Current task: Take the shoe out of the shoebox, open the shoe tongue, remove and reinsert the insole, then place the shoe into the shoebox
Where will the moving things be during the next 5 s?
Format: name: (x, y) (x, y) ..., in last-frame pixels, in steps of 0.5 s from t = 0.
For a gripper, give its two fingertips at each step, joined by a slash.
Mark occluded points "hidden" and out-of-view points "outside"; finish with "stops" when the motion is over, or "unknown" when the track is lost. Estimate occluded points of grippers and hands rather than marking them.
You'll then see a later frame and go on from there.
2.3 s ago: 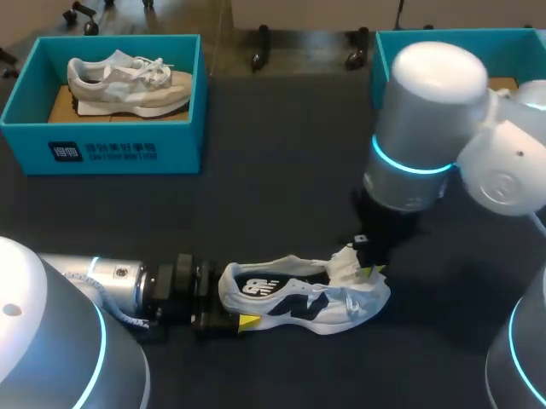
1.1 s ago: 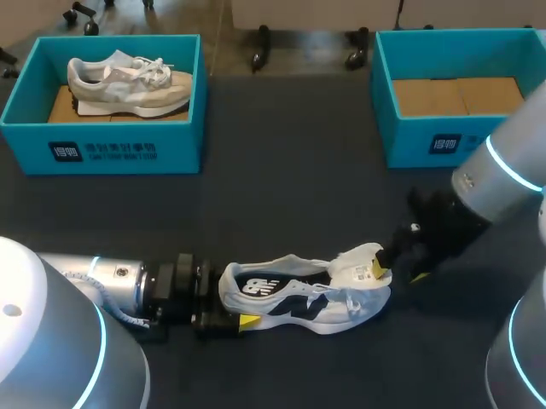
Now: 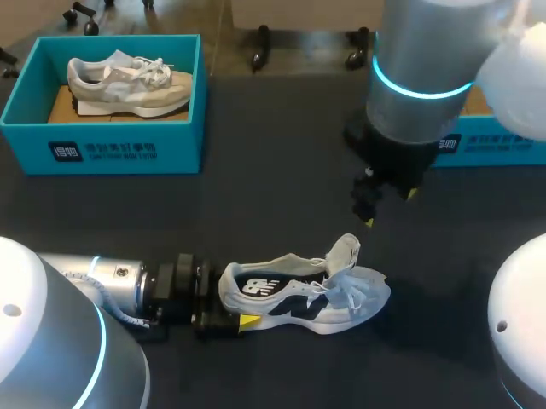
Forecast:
robot's right gripper: (368, 222)/(398, 199) (348, 206)/(349, 204) (343, 200)/(343, 200) (299, 225)/(299, 225) (285, 226)/(285, 226) (270, 259)/(270, 259) (258, 263)/(258, 263) (254, 270)/(254, 270) (260, 278)/(260, 278) (268, 279)/(268, 279) (274, 283)/(274, 283)

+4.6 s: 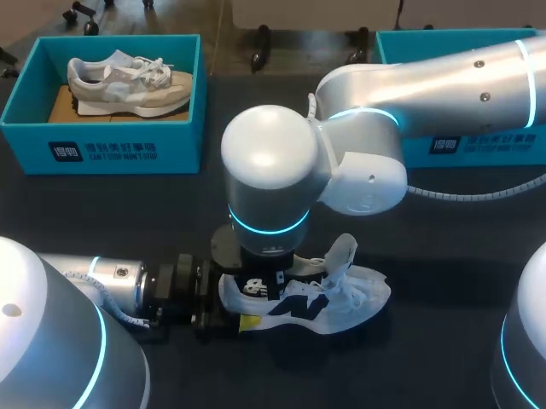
robot's right gripper: (270, 280)/(270, 280) (276, 284)/(276, 284) (290, 282)/(290, 282) (302, 283)/(302, 277) (303, 288)/(304, 274) (302, 293)/(303, 277) (300, 297)/(300, 286) (295, 302)/(295, 300) (294, 301)/(294, 299) (299, 293)/(299, 291) (301, 290)/(300, 289)

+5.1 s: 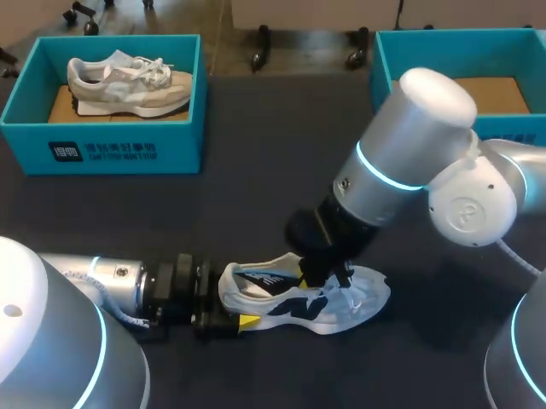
black insole with blue edge: (301, 289) (300, 290) (285, 290) (278, 287) stops
robot's right gripper: (302, 289)/(301, 288) (304, 292)/(303, 290) (279, 290)/(278, 289) (275, 293)/(263, 268) (279, 290)/(272, 265) (270, 292)/(266, 277) (262, 296)/(258, 282) (260, 280)/(260, 280) (262, 276)/(262, 276) (263, 286)/(264, 274) (257, 299)/(260, 284)

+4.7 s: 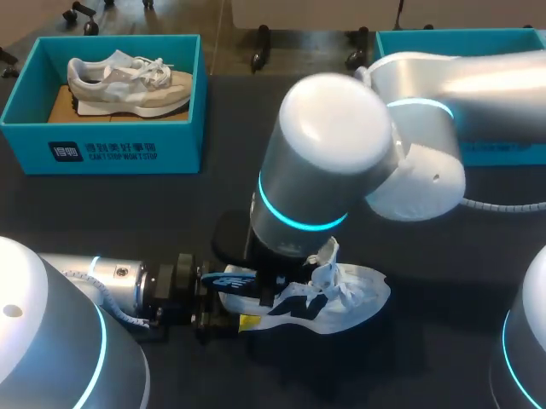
robot's right gripper: (260, 292)/(262, 280) (256, 299)/(259, 284) (258, 290)/(260, 277) (253, 289)/(253, 289) (261, 285)/(261, 285) (277, 283)/(278, 268) (278, 285)/(278, 263) (273, 288)/(272, 266) (267, 289)/(266, 270) (263, 292)/(261, 277) (258, 283)/(258, 282)

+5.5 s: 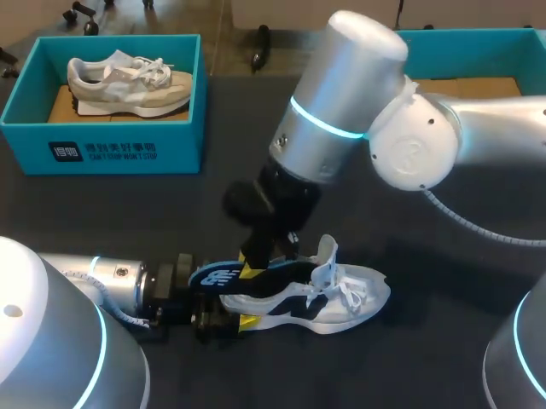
black insole with blue edge: (263, 279) (250, 273) (235, 260) (227, 242) (252, 220) (277, 193) (301, 149) (327, 134) (343, 142) (358, 151) (367, 165)
robot's right gripper: (244, 277)/(244, 276) (249, 275)/(249, 274) (212, 253)/(212, 252) (210, 239)/(209, 238) (228, 200)/(227, 199) (269, 190)/(268, 189) (308, 116)/(308, 115) (328, 120)/(328, 119) (353, 124)/(352, 124) (367, 128)/(366, 127) (383, 153)/(382, 152)

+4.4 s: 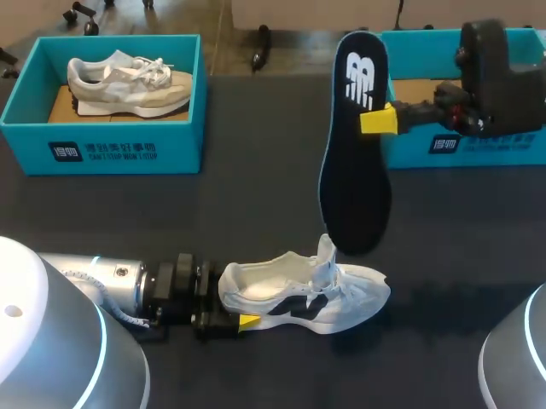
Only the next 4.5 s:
white sneaker with black logo: (305, 295) (305, 295) (305, 295) (305, 296) (305, 296) (302, 296) (299, 296) (293, 298) stops
black insole with blue edge: (356, 148) (365, 162) (374, 177) (378, 183) stops
robot's left gripper: (260, 281)/(259, 317) (260, 281)/(259, 317) (260, 281)/(259, 317) (260, 281)/(259, 317) (258, 283)/(256, 321) (253, 284)/(254, 321) (246, 285)/(247, 323) (242, 285)/(240, 324) (241, 284)/(239, 324) (234, 281)/(233, 321)
robot's right gripper: (362, 124)/(362, 123) (381, 150)/(381, 150) (385, 158)/(385, 158) stops

